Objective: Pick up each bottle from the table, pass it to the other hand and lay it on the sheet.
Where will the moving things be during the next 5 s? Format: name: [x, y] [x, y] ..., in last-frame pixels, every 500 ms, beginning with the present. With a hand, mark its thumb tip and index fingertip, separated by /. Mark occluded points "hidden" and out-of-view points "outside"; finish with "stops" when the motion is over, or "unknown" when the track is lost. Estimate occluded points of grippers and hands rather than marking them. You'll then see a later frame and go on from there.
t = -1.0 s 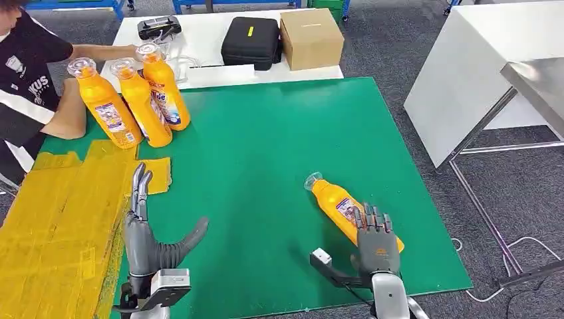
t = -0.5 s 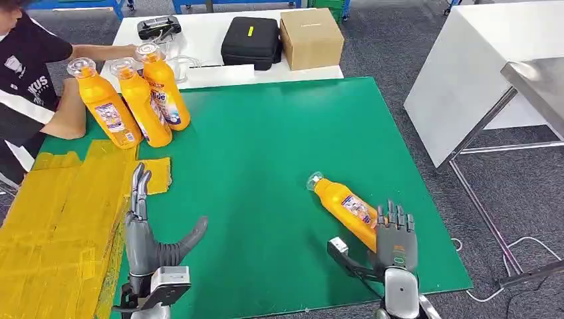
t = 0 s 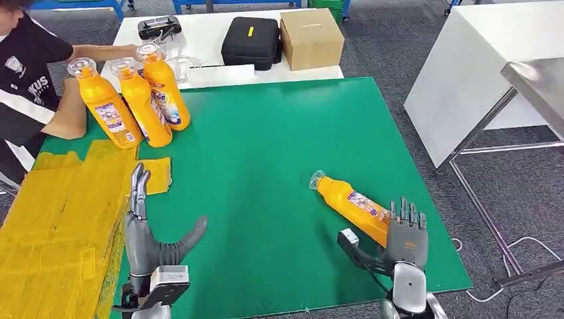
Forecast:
orange detergent bottle: [364, 211] [361, 206] [361, 200] [363, 198] [347, 194] [312, 188] [274, 186] [246, 193] [223, 206] [213, 210] [211, 208]
left robot hand: [204, 218]/[149, 172] [207, 215]/[151, 170] [212, 210]/[155, 164] [218, 210]/[163, 161] [226, 221]/[179, 168] [236, 231]/[198, 174] [249, 239]/[218, 179] [249, 238]/[228, 181] [240, 232]/[230, 183] [236, 228]/[231, 188] [235, 224]/[232, 195]
right robot hand: [379, 249]/[392, 202] [376, 239]/[389, 197] [372, 230]/[386, 197] [373, 228]/[388, 196] [361, 229]/[375, 195] [329, 229]/[340, 191] [289, 227]/[300, 185] [262, 232]/[268, 187] [244, 241]/[243, 196] [235, 243]/[232, 199] [232, 242]/[231, 198]

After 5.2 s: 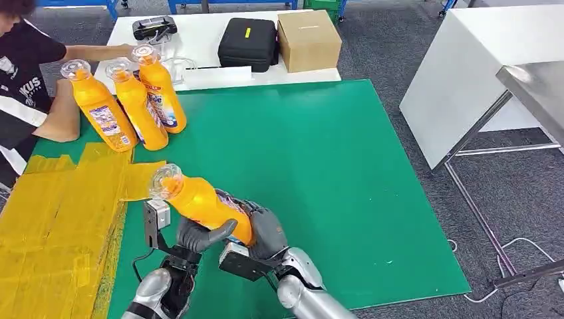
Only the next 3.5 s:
orange detergent bottle: [210, 207] [188, 194] [133, 176] [91, 181] [69, 197] [83, 191] [78, 187] [72, 182]
left robot hand: [235, 222]/[233, 198] [204, 212]/[198, 181] [141, 195]/[130, 156] [110, 196]/[98, 161] [91, 208]/[79, 174] [110, 201]/[94, 161] [143, 199]/[119, 163] [175, 197]/[143, 165]
right robot hand: [231, 241]/[231, 198] [247, 233]/[256, 191] [299, 217]/[312, 176] [344, 214]/[340, 167] [349, 213]/[343, 163] [345, 211]/[338, 161] [332, 216]/[344, 169] [319, 220]/[350, 176]

